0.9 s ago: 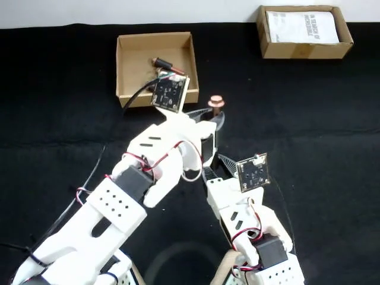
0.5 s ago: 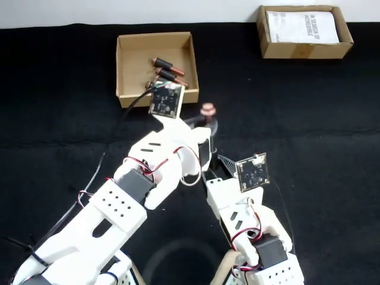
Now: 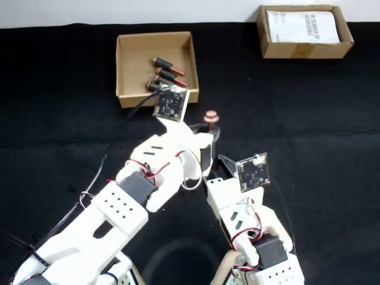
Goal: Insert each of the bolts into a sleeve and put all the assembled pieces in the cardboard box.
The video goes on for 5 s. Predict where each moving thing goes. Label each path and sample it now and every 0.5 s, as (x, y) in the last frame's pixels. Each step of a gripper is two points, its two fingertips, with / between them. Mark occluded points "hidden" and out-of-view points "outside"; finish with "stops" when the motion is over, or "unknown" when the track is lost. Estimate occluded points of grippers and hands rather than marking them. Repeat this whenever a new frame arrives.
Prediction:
copper bolt: (211, 126) (222, 155) (238, 137) (251, 110) hidden hidden hidden hidden hidden hidden hidden
black sleeve: (214, 161) (221, 160) (237, 141) (250, 113) hidden hidden hidden hidden hidden hidden hidden
left gripper: (208, 124)/(217, 126) (218, 157)/(226, 158) (163, 150)/(170, 151) (117, 151)/(123, 151) (110, 168)/(116, 169) (93, 169)/(99, 170) (93, 170)/(99, 171) (93, 170)/(99, 171) (93, 170)/(99, 171) (93, 173)/(99, 174) (93, 181)/(99, 182)
right gripper: (205, 163)/(218, 155) (215, 160)/(229, 153) (229, 138)/(245, 134) (239, 107)/(257, 107) (192, 79)/(203, 72) (169, 88)/(172, 78) (164, 94)/(168, 83) (170, 85)/(181, 71) (212, 49)/(237, 39) (250, 40)/(292, 32) (262, 95)/(306, 84)

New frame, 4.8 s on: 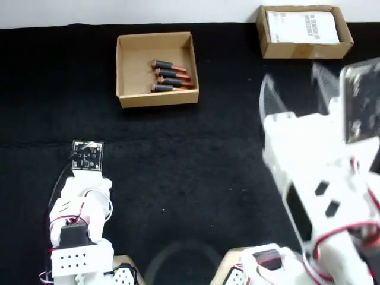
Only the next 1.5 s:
left gripper: (93, 178)/(99, 179) (94, 186)/(100, 187) (94, 194)/(100, 195) (94, 199)/(100, 199)
right gripper: (267, 75)/(315, 63) (256, 125)/(292, 116) (246, 174)/(269, 169) (239, 204)/(255, 201)

